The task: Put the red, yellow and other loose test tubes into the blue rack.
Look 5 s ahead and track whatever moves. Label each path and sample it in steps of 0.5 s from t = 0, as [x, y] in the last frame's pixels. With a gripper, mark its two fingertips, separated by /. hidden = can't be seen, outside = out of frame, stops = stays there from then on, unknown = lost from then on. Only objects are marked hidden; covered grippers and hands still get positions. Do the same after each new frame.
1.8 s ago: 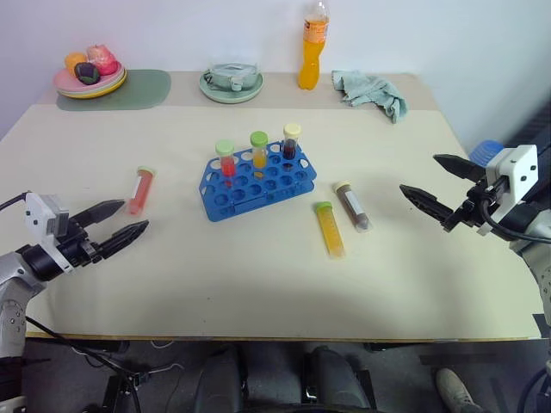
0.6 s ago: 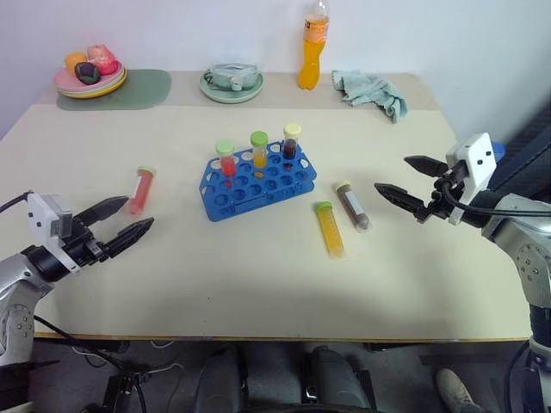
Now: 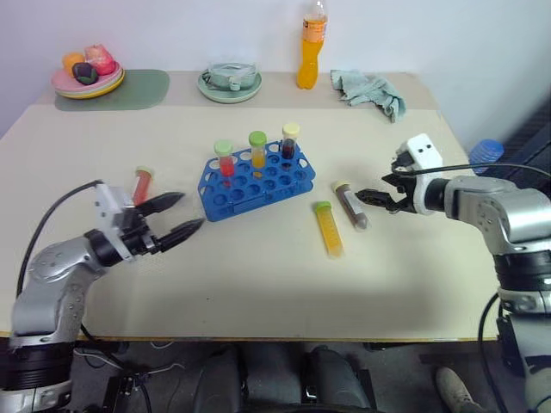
dark brown test tube with cream cap: [351, 206] [351, 206] [344, 204] [347, 200] [327, 172] [302, 140] [295, 143] [298, 151] [303, 152] [302, 157] [299, 166]
yellow test tube with green cap: [329, 230] [329, 230] [324, 228] [323, 228] [324, 228] [324, 228] [321, 228] [320, 229] [318, 230] stops
left gripper: [185, 194]/[205, 219] [201, 206]/[220, 231] [208, 206]/[227, 232] [213, 207]/[232, 234] [209, 208]/[228, 233] [198, 203]/[218, 227] [191, 192]/[213, 217] [191, 186]/[215, 211] [188, 191]/[212, 215] [186, 198]/[208, 222] [189, 198]/[211, 221]
right gripper: [355, 194]/[381, 177] [336, 204]/[360, 192] [325, 196]/[351, 186] [330, 197]/[346, 186] [310, 169]/[326, 156] [288, 131]/[309, 122] [286, 125]/[307, 126] [291, 134]/[311, 136] [296, 135]/[316, 137] [294, 137]/[318, 134] [294, 130]/[327, 117]

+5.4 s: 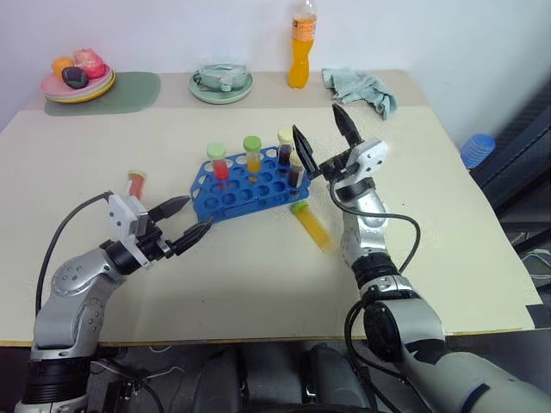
yellow test tube with green cap: [314, 226] [327, 221] [332, 221] [335, 221] [330, 221] [324, 221] [319, 220] [262, 171] [257, 159] [260, 164] [259, 166]
left gripper: [191, 197]/[213, 221] [202, 198]/[224, 221] [213, 198]/[234, 221] [226, 221]/[237, 254] [226, 226]/[235, 261] [221, 226]/[231, 259] [217, 225]/[227, 257] [200, 205]/[219, 230] [191, 190]/[213, 215] [187, 185]/[210, 209] [184, 187]/[208, 210]
right gripper: [294, 125]/[333, 103] [311, 165]/[341, 141] [321, 197]/[348, 184] [311, 213]/[339, 201] [308, 217]/[331, 205] [307, 220]/[324, 206] [306, 222]/[317, 208] [248, 168]/[266, 154] [244, 153]/[264, 144] [248, 159]/[267, 152] [248, 162]/[266, 154]

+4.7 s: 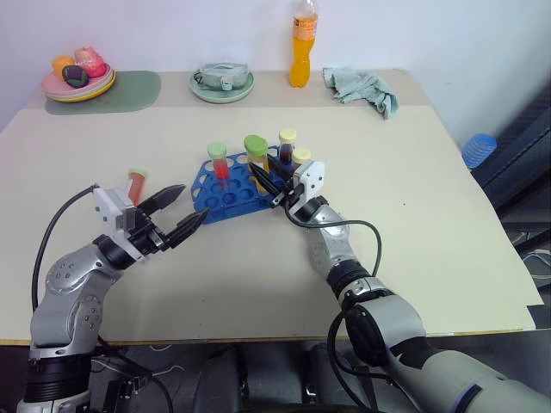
yellow test tube with green cap: [260, 166] [259, 166] [259, 171] [261, 174] [264, 177] [266, 180] [267, 179] [269, 179] [272, 178] stops
left gripper: [186, 185]/[209, 208] [182, 188]/[207, 212] [180, 197]/[202, 220] [173, 200]/[195, 221] [165, 201]/[187, 220] [150, 196]/[173, 209] [135, 176]/[147, 184] [133, 170]/[143, 179] [135, 169]/[148, 181] [135, 171]/[147, 183] [135, 174]/[146, 186]
right gripper: [249, 162]/[267, 154] [248, 162]/[266, 154] [249, 167]/[266, 161] [254, 177]/[274, 164] [261, 189]/[284, 166] [275, 204]/[296, 171] [290, 201]/[307, 158] [294, 193]/[306, 143] [291, 188]/[302, 138] [290, 190]/[301, 141] [290, 193]/[301, 144]

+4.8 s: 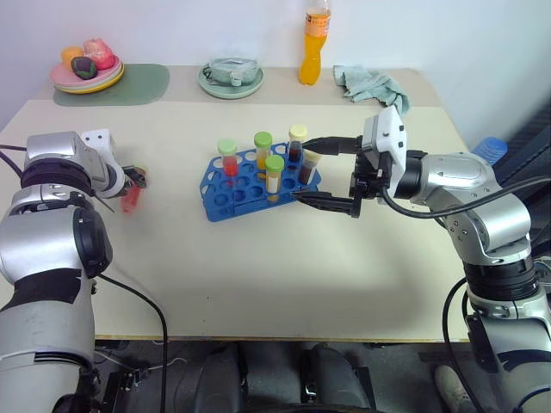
red test tube with pale green cap: [133, 189] [133, 189] [133, 189] [133, 189] [133, 189] [133, 188] [144, 189] [181, 167] [217, 155] [233, 169] [244, 171]
left gripper: [135, 174]/[146, 186] [134, 174]/[146, 186] [133, 174]/[145, 186] [132, 175]/[146, 187] [129, 176]/[150, 184] [129, 177]/[147, 180] [143, 176]/[153, 179] [177, 151]/[189, 156] [209, 138]/[225, 146] [228, 154]/[242, 163] [238, 156]/[253, 165]
right gripper: [290, 194]/[301, 145] [290, 193]/[301, 143] [289, 192]/[300, 142] [289, 191]/[300, 142] [289, 189]/[301, 141] [288, 188]/[301, 140] [290, 188]/[304, 140] [304, 201]/[320, 156] [321, 218]/[342, 177] [331, 225]/[357, 186] [337, 231]/[365, 194]

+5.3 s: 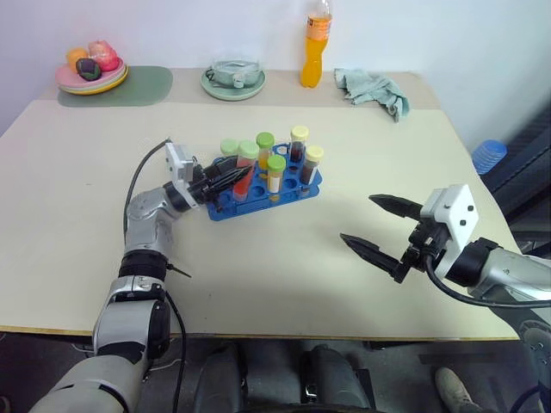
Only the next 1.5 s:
red test tube with pale green cap: [244, 171] [238, 174] [245, 175] [241, 184]
left gripper: [238, 157]/[253, 167] [231, 160]/[245, 169] [239, 163]/[253, 171] [233, 171]/[262, 187]
right gripper: [339, 234]/[368, 197] [340, 222]/[369, 182] stops

